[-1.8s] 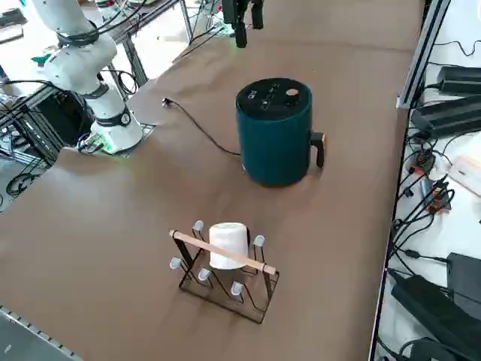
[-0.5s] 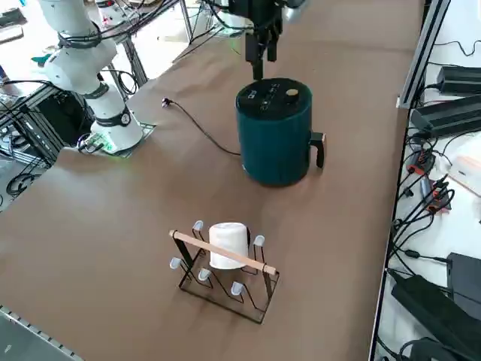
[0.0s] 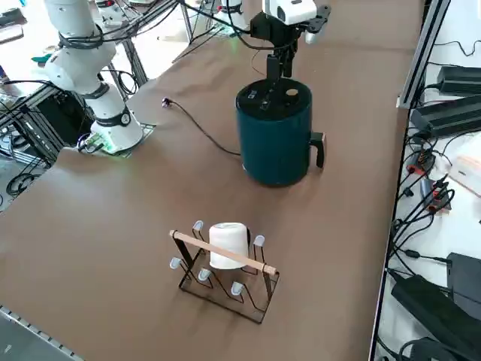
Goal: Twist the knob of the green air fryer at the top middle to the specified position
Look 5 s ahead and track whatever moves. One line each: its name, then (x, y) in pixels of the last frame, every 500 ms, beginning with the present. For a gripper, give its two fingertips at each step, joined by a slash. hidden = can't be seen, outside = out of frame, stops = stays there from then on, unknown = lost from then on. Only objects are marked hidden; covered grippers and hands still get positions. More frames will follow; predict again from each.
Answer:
gripper: (277, 95)/(288, 77) (284, 103)/(294, 85) (286, 102)/(295, 87) (287, 103)/(295, 88) (288, 102)/(295, 90) (290, 104)/(297, 92) (292, 104)/(298, 91) (292, 103)/(299, 91) (292, 102)/(299, 90) (291, 102)/(297, 91) (288, 103)/(294, 92)

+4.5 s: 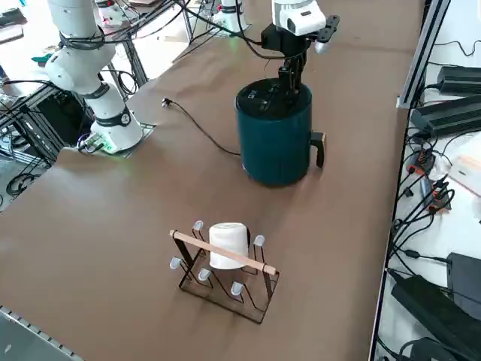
gripper: (291, 102)/(297, 91) (288, 103)/(294, 92) (288, 102)/(293, 94) (288, 102)/(293, 93) (290, 103)/(290, 94) (291, 103)/(288, 95) (292, 104)/(286, 96) stops

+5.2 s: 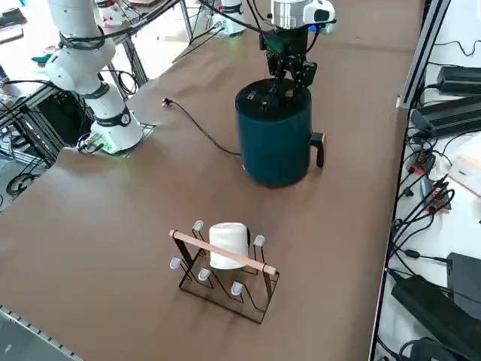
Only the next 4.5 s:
gripper: (296, 103)/(284, 98) (302, 104)/(278, 94) (302, 103)/(278, 92) (297, 88)/(280, 75) (283, 74)/(283, 58) (275, 63)/(289, 46) (253, 48)/(273, 31) (239, 42)/(261, 26) (230, 46)/(253, 28) (231, 46)/(254, 27)

